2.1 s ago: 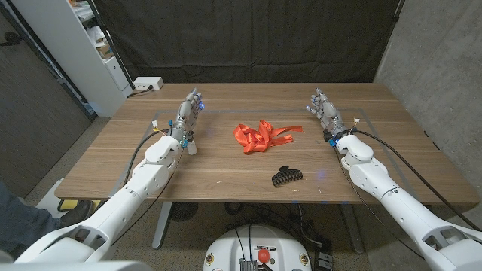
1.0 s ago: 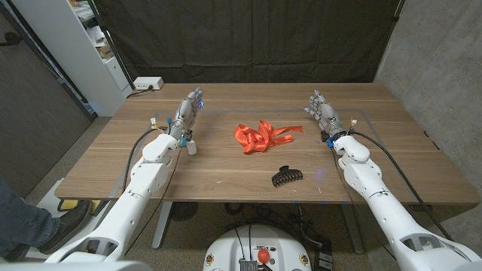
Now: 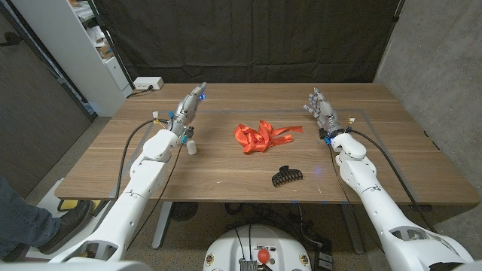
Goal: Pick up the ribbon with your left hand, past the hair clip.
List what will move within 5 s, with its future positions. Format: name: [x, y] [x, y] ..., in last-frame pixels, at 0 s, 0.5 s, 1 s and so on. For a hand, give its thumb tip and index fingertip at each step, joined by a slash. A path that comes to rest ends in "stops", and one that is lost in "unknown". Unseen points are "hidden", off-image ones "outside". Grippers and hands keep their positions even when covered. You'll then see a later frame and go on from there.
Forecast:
left robot hand: [205, 83]/[203, 86] [211, 83]/[206, 83] [215, 85]/[210, 81] [221, 86]/[215, 81] [227, 88]/[220, 81] [232, 90]/[225, 81] [238, 93]/[229, 81] [244, 96]/[235, 82] [250, 100]/[241, 83] [255, 106]/[246, 86] [259, 111]/[250, 90]
right robot hand: [315, 88]/[310, 96] [316, 87]/[312, 95] [318, 89]/[312, 95] [318, 89]/[313, 95] [320, 88]/[314, 95] [321, 88]/[315, 94] [322, 87]/[315, 94] [323, 86]/[316, 93] stops

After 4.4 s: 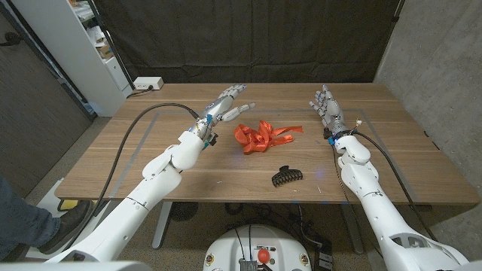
left robot hand: [255, 105]/[246, 86] [258, 110]/[249, 89] [261, 115]/[253, 92] [263, 119]/[255, 95] [264, 123]/[257, 98] [265, 128]/[259, 102] [266, 132]/[262, 106] [266, 135]/[262, 110] [265, 138]/[261, 114] [264, 141]/[261, 118] [263, 143]/[261, 122]

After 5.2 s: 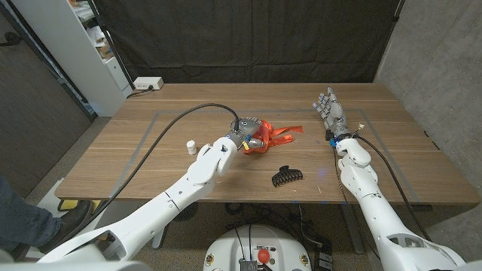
red satin ribbon: [262, 137] [263, 138] [263, 137] [262, 136] [260, 135] [259, 134] [258, 134] [257, 133] [257, 132] [256, 129] [256, 126]
left robot hand: [263, 144]/[261, 123] [263, 146]/[262, 128] [260, 148]/[260, 133] [258, 146]/[259, 135] [256, 143]/[258, 136] [255, 141]/[258, 135] [254, 139]/[257, 133] [253, 136]/[256, 130] [252, 132]/[255, 126] [251, 127]/[255, 120] [250, 122]/[254, 114]

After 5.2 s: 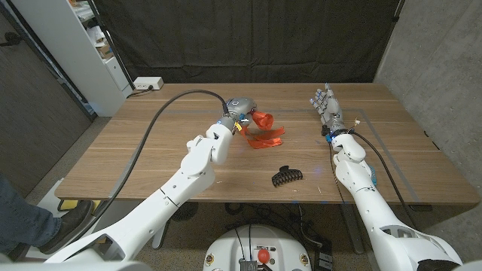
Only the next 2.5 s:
red satin ribbon: [255, 125] [255, 120] [254, 116] [254, 110] [253, 104] [252, 99]
left robot hand: [249, 120]/[254, 112] [249, 113]/[254, 105] [249, 106]/[255, 99] [249, 100]/[255, 91] [248, 93]/[254, 85] [248, 88]/[254, 80]

